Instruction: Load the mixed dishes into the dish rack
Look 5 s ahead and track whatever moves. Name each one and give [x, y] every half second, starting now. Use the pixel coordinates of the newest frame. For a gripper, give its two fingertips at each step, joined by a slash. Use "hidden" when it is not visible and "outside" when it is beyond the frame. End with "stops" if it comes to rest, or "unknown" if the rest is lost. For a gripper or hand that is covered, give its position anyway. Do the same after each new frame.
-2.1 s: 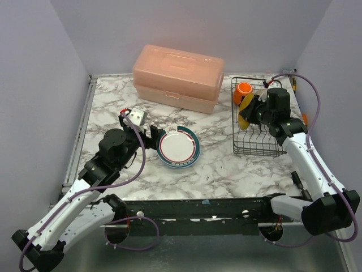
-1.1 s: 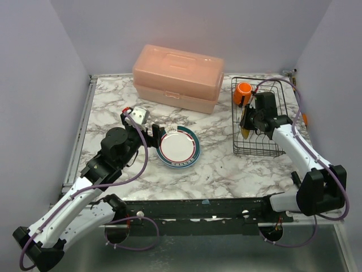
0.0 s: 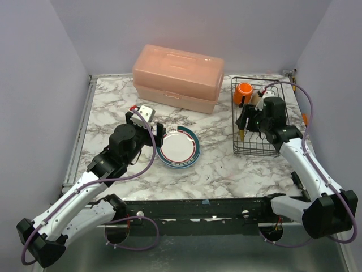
robot's left gripper: [146, 120]/[165, 128] [145, 120]/[164, 127] [141, 119]/[160, 125] [150, 125]/[167, 131] [161, 125]/[177, 132] [158, 136]/[172, 141] [151, 135]/[166, 138] [155, 141]/[163, 143] [156, 141]/[161, 143] [159, 140]/[162, 141] [157, 135]/[162, 136]
robot's right gripper: [237, 121]/[250, 122] [191, 134]/[202, 131] [183, 151]/[194, 148] [195, 152]/[202, 151] [196, 153]/[202, 151] [195, 151]/[201, 150] [198, 148]/[200, 148] stops

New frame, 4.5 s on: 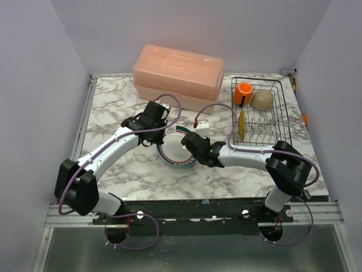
white plate with red and green rings: [178, 146] [178, 146] [178, 145] [178, 144] [177, 144] [178, 143] [178, 141] [178, 139] [178, 139] [177, 136] [186, 125]
robot's left gripper: [159, 140]/[162, 140] [157, 135]/[162, 137] [158, 140]/[162, 141] [160, 135]/[160, 135] [160, 135]/[160, 135] [159, 134]/[159, 134] [159, 134]/[159, 134] [160, 131]/[160, 131] [163, 129]/[163, 129] [135, 125]/[154, 127] [120, 123]/[141, 121]
robot's right gripper: [198, 148]/[199, 148] [198, 148]/[198, 148] [197, 149]/[198, 149] [193, 150]/[197, 149] [177, 157]/[191, 151] [158, 163]/[172, 154] [170, 153]/[180, 148] [171, 150]/[175, 148] [172, 149]/[172, 149] [172, 149]/[172, 149] [179, 136]/[179, 136]

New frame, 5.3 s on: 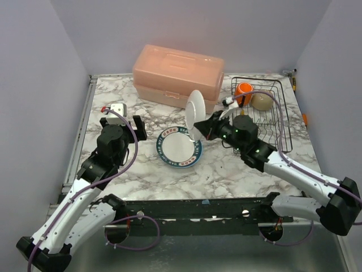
white plate with red and green rings: [195, 115] [232, 100] [255, 106] [262, 102] [253, 110] [255, 114] [253, 122] [252, 121] [252, 121] hidden [252, 121]
robot's left gripper: [123, 123]/[143, 122] [125, 123]/[145, 122] [126, 123]/[146, 123] [128, 124]/[148, 124] [129, 124]/[149, 124] [130, 124]/[149, 125] [131, 125]/[150, 125] [132, 125]/[151, 125] [134, 125]/[153, 126] [136, 125]/[155, 127] [149, 130]/[167, 134]
robot's right gripper: [195, 123]/[195, 123] [230, 110]/[230, 110] [249, 115]/[249, 115] [267, 108]/[267, 108] [254, 109]/[254, 109] [255, 114]/[255, 114] [255, 114]/[260, 116] [248, 117]/[259, 119] [246, 113]/[258, 115] [197, 133]/[209, 130] [183, 161]/[196, 156]

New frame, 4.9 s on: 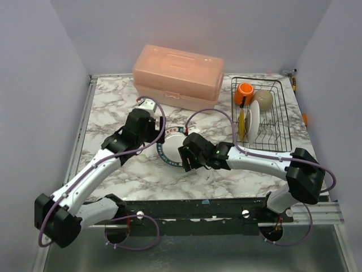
white plate with green lettered rim: [179, 147] [179, 147] [179, 147] [180, 147] [181, 145] [180, 143] [178, 142] [180, 141] [177, 139] [182, 137] [183, 138]
robot's left gripper: [145, 128]/[164, 132] [153, 140]/[170, 142] [160, 146]/[168, 147] [165, 140]/[171, 141] [158, 139]/[175, 140] [150, 149]/[166, 145] [154, 125]/[170, 124] [167, 138]/[168, 138] [164, 136]/[164, 137] [169, 136]/[170, 136] [170, 138]/[171, 138]
robot's right gripper: [183, 165]/[196, 160] [184, 157]/[196, 153] [183, 159]/[195, 156] [181, 158]/[192, 156] [187, 150]/[199, 148] [184, 152]/[194, 151] [182, 152]/[193, 150] [183, 152]/[193, 150] [182, 153]/[196, 150] [174, 165]/[189, 150] [171, 147]/[179, 140]

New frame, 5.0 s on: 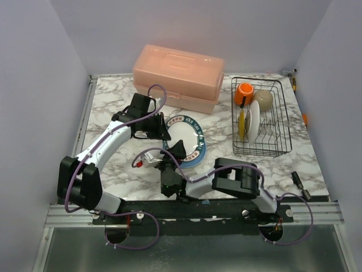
white plate with green lettered rim: [183, 138] [187, 136] [188, 135] [191, 131] [191, 129] [181, 135] [180, 135] [180, 136] [180, 137] [189, 133] [223, 114]
robot's left gripper: [170, 138]/[171, 138] [173, 137]/[173, 137] [176, 135]/[176, 135] [175, 132]/[175, 132] [170, 132]/[170, 132] [167, 136]/[168, 136] [167, 136]/[168, 136] [167, 136]/[168, 136] [164, 136]/[172, 134] [151, 122]/[165, 123] [155, 124]/[170, 125]
robot's right gripper: [171, 148]/[179, 140] [180, 143]/[181, 142] [184, 142]/[185, 141] [181, 140]/[200, 137] [196, 143]/[212, 148] [179, 149]/[188, 142] [170, 162]/[185, 150] [173, 151]/[181, 142] [177, 147]/[177, 146] [192, 144]/[192, 144] [218, 126]/[218, 126]

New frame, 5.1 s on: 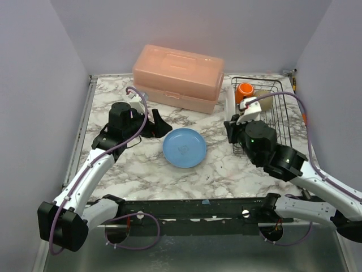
white plate with green lettered rim: [230, 110] [274, 103] [300, 81] [281, 101] [271, 109] [268, 115] [266, 119] [261, 121] stops
robot's left gripper: [158, 125]/[172, 127] [163, 128]/[176, 131] [167, 131]/[180, 136] [170, 132]/[183, 138] [170, 132]/[183, 138] [170, 133]/[183, 139] [171, 133]/[184, 139] [172, 134]/[185, 140] [172, 134]/[185, 140] [161, 129]/[177, 133] [128, 122]/[148, 119]
robot's right gripper: [227, 121]/[227, 120] [263, 114]/[264, 114] [288, 86]/[289, 86] [278, 103]/[278, 103] [269, 113]/[269, 113] [265, 117]/[266, 118] [264, 121]/[265, 121] [261, 123]/[264, 124] [260, 117]/[271, 119] [232, 102]/[245, 101] [177, 158]/[189, 147]

